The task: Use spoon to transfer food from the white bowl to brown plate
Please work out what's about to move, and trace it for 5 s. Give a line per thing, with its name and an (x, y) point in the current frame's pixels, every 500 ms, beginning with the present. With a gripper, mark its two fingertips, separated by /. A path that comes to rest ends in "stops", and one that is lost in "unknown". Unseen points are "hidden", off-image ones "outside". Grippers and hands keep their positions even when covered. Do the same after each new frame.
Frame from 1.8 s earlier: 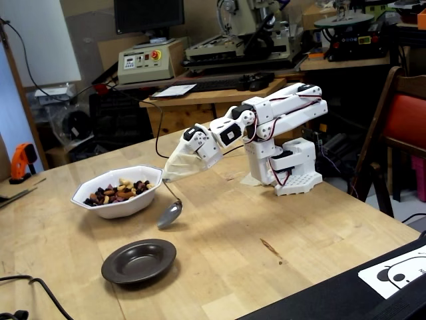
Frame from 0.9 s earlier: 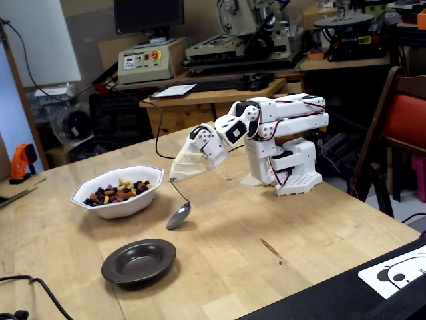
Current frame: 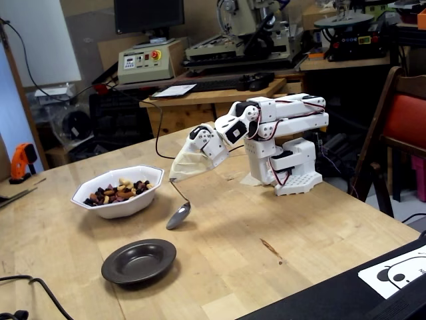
metal spoon: (179, 210) (179, 210) (179, 210) (181, 209) (165, 199) (142, 169) (138, 158) (136, 156) (134, 154) (133, 142) (131, 121)
taped white gripper: (170, 178)/(172, 181) (170, 178)/(172, 181) (170, 178)/(172, 181) (171, 178)/(173, 180) (159, 165)/(160, 169) (147, 133)/(148, 137) (146, 122)/(146, 126) (144, 120)/(145, 124) (142, 118)/(143, 122) (141, 110)/(141, 114) (141, 91)/(142, 95)

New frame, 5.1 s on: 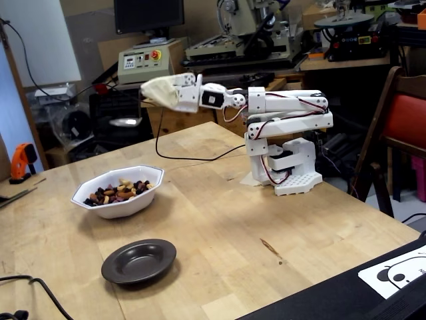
metal spoon: (130, 117) (127, 97) (112, 101) (98, 97) (109, 130) (110, 133) (110, 133) (116, 146) (123, 159) (122, 165) (119, 169)
taped white gripper: (141, 87)/(142, 91) (140, 66)/(140, 70) (121, 69)/(122, 73) (109, 67)/(110, 71) (117, 100)/(117, 104) (119, 103)/(119, 107) (120, 104)/(120, 108) (124, 116)/(125, 120) (128, 128)/(129, 132) (126, 134)/(126, 138) (121, 138)/(122, 142)

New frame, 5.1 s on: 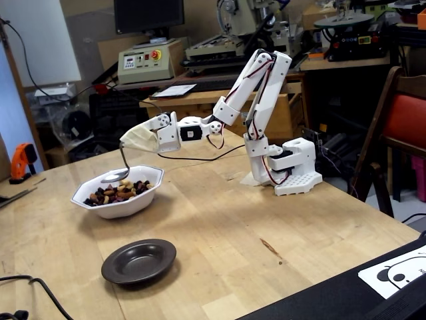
metal spoon: (118, 170) (121, 174) (124, 178) (125, 178) (126, 174) (126, 170) (128, 170) (131, 179) (132, 180) (129, 187) (128, 191)
taped white gripper: (120, 139)/(121, 143) (123, 143)/(123, 147) (125, 148)/(126, 152) (126, 150)/(127, 154) (126, 150)/(127, 154) (126, 150)/(128, 153) (128, 156)/(130, 158) (131, 165)/(133, 167) (132, 166)/(134, 169) (131, 173)/(132, 176) (130, 176)/(131, 179)

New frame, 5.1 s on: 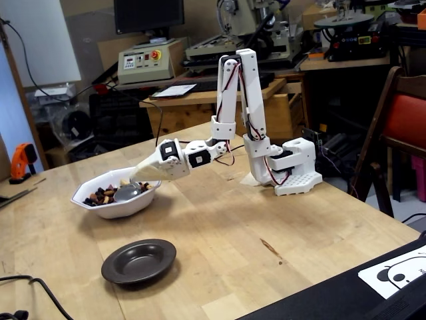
metal spoon: (128, 191) (125, 193) (128, 187) (128, 188) (125, 194) (123, 198) (126, 201) (125, 201) (119, 199) (100, 193) (100, 195)
spoonful of nuts and dried fruit: (112, 199) (112, 199) (112, 199) hidden hidden hidden (114, 204) (114, 204) (112, 204) (97, 203) (98, 204)
taped white gripper: (130, 177)/(131, 179) (129, 178)/(130, 180) (131, 173)/(132, 175) (131, 174)/(133, 177) (131, 182)/(132, 184) (130, 185)/(131, 188) (129, 183)/(130, 186) (127, 179)/(128, 183) (121, 175)/(122, 179) (104, 164)/(106, 168) (104, 164)/(106, 168)

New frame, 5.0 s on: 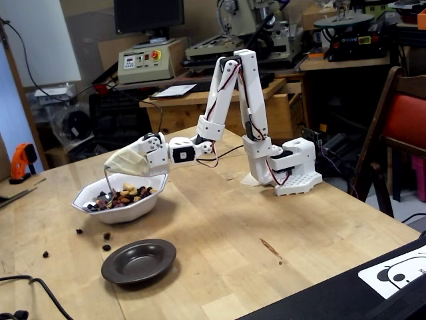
metal spoon: (100, 195) (90, 173) (96, 185) (112, 200) (130, 215) (150, 230) (149, 228) (143, 222) (136, 215) (135, 213) (134, 211)
spoonful of nuts and dried fruit: (98, 204) (85, 180) (92, 193) (109, 209) (128, 224) (148, 237) (148, 246) (143, 254) (138, 261) (141, 265) (141, 265)
taped white gripper: (104, 164)/(106, 168) (100, 139)/(101, 143) (106, 149)/(107, 153) (123, 163)/(124, 167) (140, 177)/(141, 181) (156, 191)/(158, 195) (158, 194)/(160, 197) (157, 193)/(159, 196) stops

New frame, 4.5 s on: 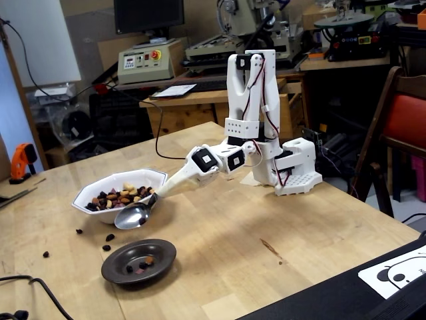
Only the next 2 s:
metal spoon: (135, 213) (134, 211) (132, 203) (131, 176) (137, 184)
taped white gripper: (156, 193)/(158, 195) (155, 192)/(157, 195) (154, 183)/(155, 186) (150, 142)/(151, 146) (148, 147)/(149, 151)

